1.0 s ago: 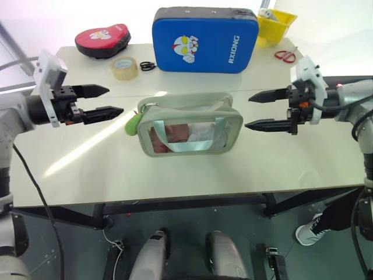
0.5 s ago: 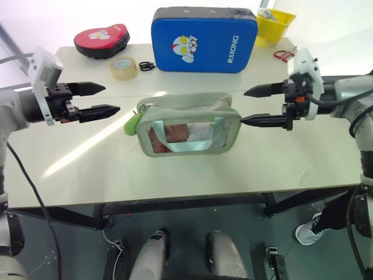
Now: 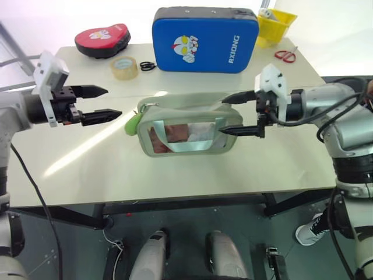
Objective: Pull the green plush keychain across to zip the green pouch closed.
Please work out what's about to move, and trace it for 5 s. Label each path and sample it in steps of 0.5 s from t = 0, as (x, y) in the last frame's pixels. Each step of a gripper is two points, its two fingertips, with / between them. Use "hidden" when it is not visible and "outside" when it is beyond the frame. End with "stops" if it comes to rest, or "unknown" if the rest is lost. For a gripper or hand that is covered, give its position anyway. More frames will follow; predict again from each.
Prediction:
green zip pouch: (189, 125) (188, 125) (188, 125) (188, 125) (189, 125) (188, 124) (188, 124) (187, 123) (187, 123) (187, 123) (183, 118)
green plush keychain: (133, 124) (133, 122) (134, 124) (134, 120) (135, 121) (143, 114) (154, 105) (161, 99) (164, 97) (163, 97) (156, 91)
left gripper: (108, 92)/(122, 113) (110, 100)/(124, 121) (118, 105)/(130, 123) (121, 103)/(133, 121) (125, 115)/(137, 136) (136, 108)/(145, 126) (147, 101)/(154, 116) (156, 91)/(160, 112) (126, 90)/(135, 114) (139, 116)/(147, 125) (136, 114)/(141, 117)
right gripper: (221, 101)/(219, 130) (227, 112)/(221, 120) (226, 112)/(221, 119) (226, 111)/(221, 119) (226, 111)/(221, 118) (226, 111)/(220, 118) (225, 111)/(220, 118) (224, 111)/(219, 118) (224, 110)/(219, 118) (224, 110)/(219, 118) (214, 96)/(207, 108)

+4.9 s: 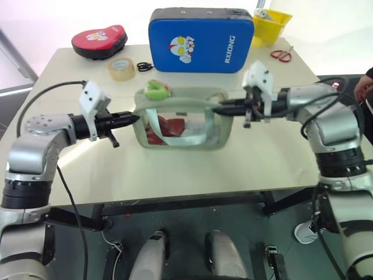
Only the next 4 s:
green plush keychain: (157, 90) (150, 93) (150, 95) (150, 93) (191, 77) (236, 74) (237, 98) (237, 123) (236, 131)
right gripper: (218, 103)/(212, 110) (197, 67)/(187, 97) (151, 80)/(146, 115) (141, 91)/(138, 103) (185, 72)/(181, 78) (235, 63)/(230, 68) (246, 78)/(235, 85) (258, 94)/(241, 102) (268, 86)/(250, 101)

